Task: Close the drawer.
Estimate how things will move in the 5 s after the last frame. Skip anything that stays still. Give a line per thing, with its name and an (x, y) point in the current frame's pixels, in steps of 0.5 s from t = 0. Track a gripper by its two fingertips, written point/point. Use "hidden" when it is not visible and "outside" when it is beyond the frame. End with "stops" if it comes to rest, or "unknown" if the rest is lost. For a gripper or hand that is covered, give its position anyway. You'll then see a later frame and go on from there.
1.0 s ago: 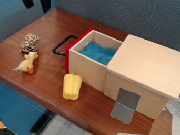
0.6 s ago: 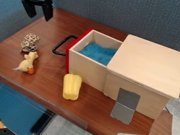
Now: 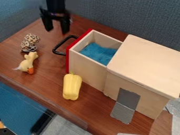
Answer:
wooden drawer with red front and black handle: (92, 57) (92, 57) (90, 56) (92, 57) (100, 62) (115, 68) (121, 71) (127, 74) (130, 75) (132, 76) (133, 77)
black robot gripper: (49, 30)/(65, 34) (52, 42)/(66, 46) (54, 49)/(61, 52) (57, 54)/(61, 55) (63, 57)/(67, 58) (76, 62)/(80, 63) (82, 63)/(86, 65) (87, 65)/(91, 66) (88, 63)/(96, 67) (88, 60)/(101, 67) (87, 58)/(104, 67)

